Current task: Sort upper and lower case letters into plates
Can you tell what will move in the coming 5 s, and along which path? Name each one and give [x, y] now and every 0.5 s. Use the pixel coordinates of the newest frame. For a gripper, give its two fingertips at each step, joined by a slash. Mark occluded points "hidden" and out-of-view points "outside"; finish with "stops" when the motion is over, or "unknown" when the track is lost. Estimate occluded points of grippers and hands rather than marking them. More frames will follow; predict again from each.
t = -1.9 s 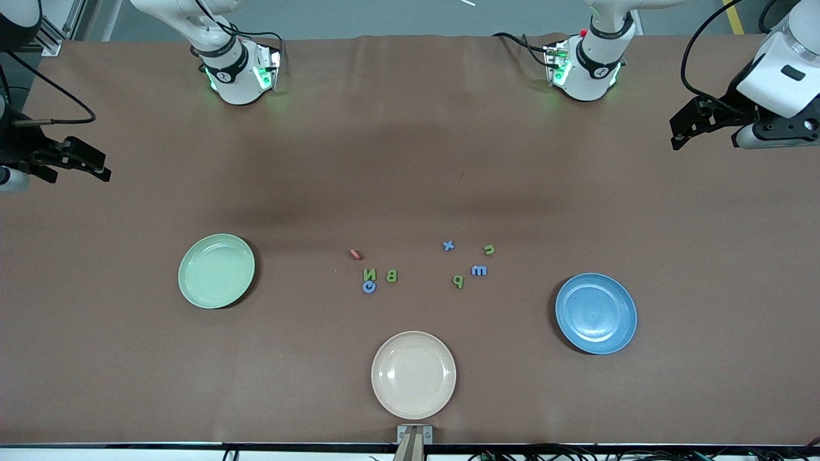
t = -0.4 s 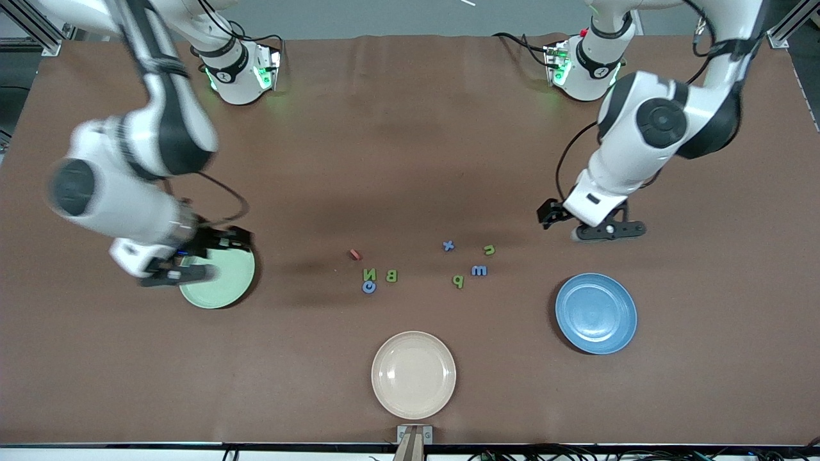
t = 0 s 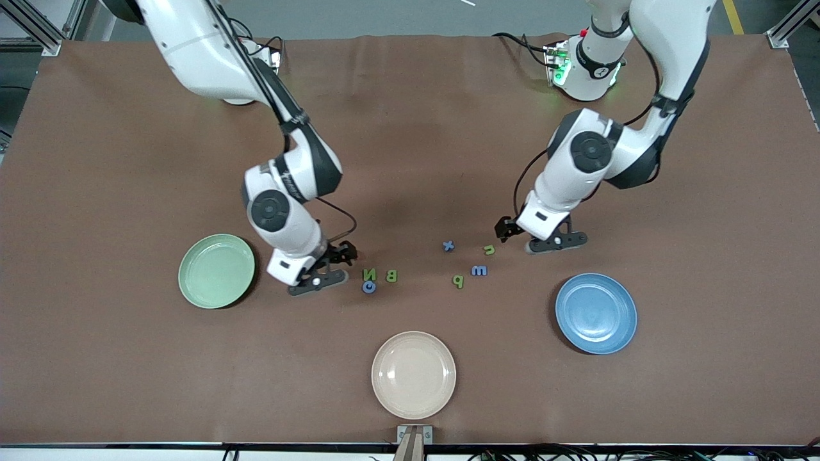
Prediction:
red letter Q: [356, 254] hidden hidden hidden hidden hidden hidden [214, 292] stops
green letter u: [488, 250] [488, 250] hidden hidden hidden hidden hidden hidden [609, 303] stops
robot's left gripper: [505, 240]/[536, 235] [488, 248]/[515, 241] [479, 250]/[502, 244] [484, 252]/[495, 249] [507, 276]/[517, 273] [595, 305]/[605, 303] [611, 303]/[621, 301] [595, 305]/[625, 299] [517, 293]/[549, 280] [489, 282]/[518, 273] [468, 275]/[496, 271]
robot's right gripper: [312, 273]/[346, 262] [329, 273]/[359, 262] [334, 267]/[363, 256] [340, 262]/[363, 253] [350, 258]/[353, 257] [256, 271]/[259, 270] [212, 272]/[225, 265] [260, 270]/[295, 267] [315, 273]/[346, 280] [356, 264]/[385, 270] [354, 271]/[379, 273]

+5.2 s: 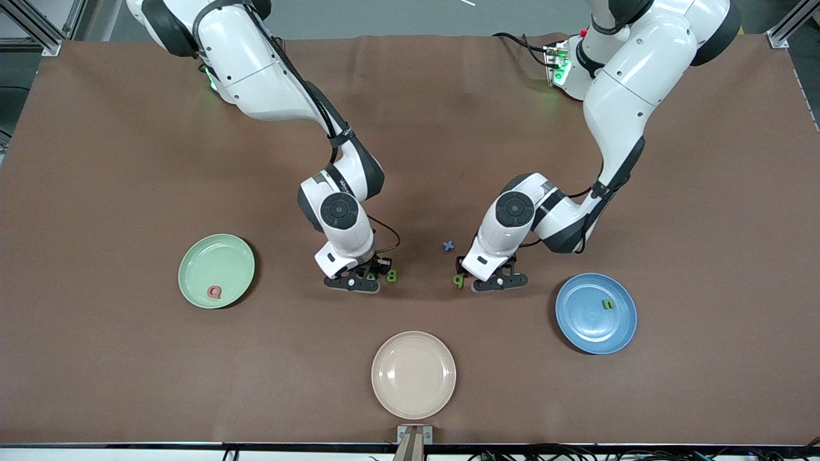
green letter N: [369, 274] [365, 278] hidden [231, 268] [231, 268] hidden [231, 268] stops
robot's left gripper: [466, 274]/[492, 271] [472, 274]/[486, 272] [496, 291]/[511, 289] [558, 307]/[574, 306] [575, 303]/[595, 301] [517, 292]/[551, 284] [470, 281]/[501, 269] [451, 283]/[475, 274] [449, 285]/[469, 276] [454, 285]/[464, 280] [491, 301]/[502, 297]
robot's right gripper: [361, 273]/[377, 275] [334, 279]/[346, 280] [244, 282]/[256, 280] [223, 268]/[236, 267] [215, 268]/[249, 264] [313, 273]/[347, 276] [338, 282]/[368, 290] [353, 285]/[379, 291] [357, 290]/[374, 293] [321, 296]/[334, 298] [216, 289]/[229, 287]

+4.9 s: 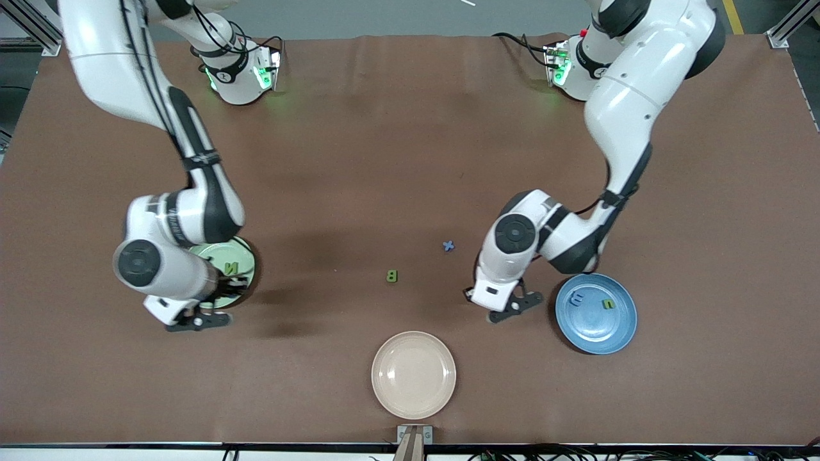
robot's left gripper: [482, 299]/[492, 295] [549, 305]/[560, 301] [597, 304]/[609, 302] [592, 300]/[604, 298] [570, 300]/[602, 295] [500, 277]/[533, 265] [453, 259]/[479, 249] [441, 250]/[463, 242] [440, 247]/[459, 241] [446, 249]/[455, 246] [486, 284]/[495, 280]
robot's right gripper: [227, 293]/[240, 292] [210, 269]/[222, 267] [198, 271]/[229, 265] [282, 268]/[316, 272] [356, 266]/[388, 275] [370, 271]/[396, 277] [380, 271]/[402, 276] [377, 281]/[387, 283] [277, 294]/[288, 294] [180, 267]/[191, 265] [191, 266]/[202, 263]

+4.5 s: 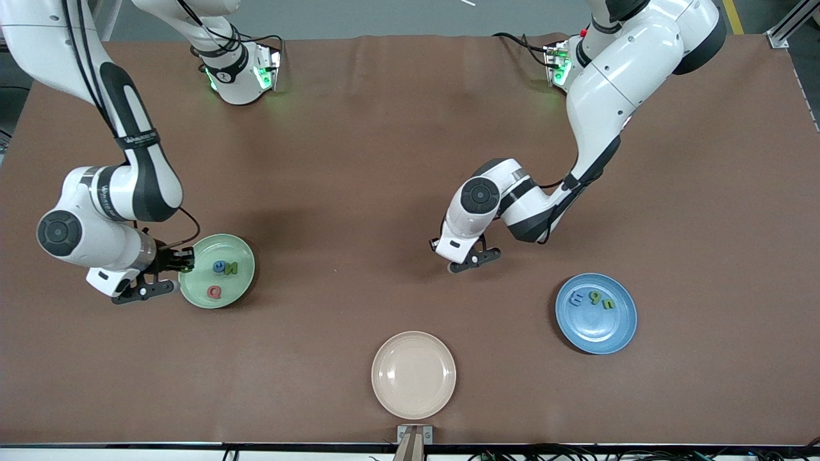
robot's left gripper: [446, 249]/[455, 246] [483, 282]/[492, 278] [563, 309]/[573, 306] [589, 312]/[599, 310] [589, 319]/[615, 316] [616, 311]/[659, 307] [653, 272]/[704, 265] [683, 212]/[738, 210] [688, 163]/[745, 161] [673, 151]/[728, 150] [664, 148]/[718, 148]
robot's right gripper: [182, 268]/[192, 265] [191, 266]/[201, 263] [170, 269]/[203, 261] [113, 241]/[154, 241] [57, 223]/[105, 224] [59, 214]/[106, 215] [61, 206]/[108, 206] [62, 186]/[110, 186] [56, 172]/[104, 171] [52, 171]/[102, 171] [49, 165]/[99, 164]

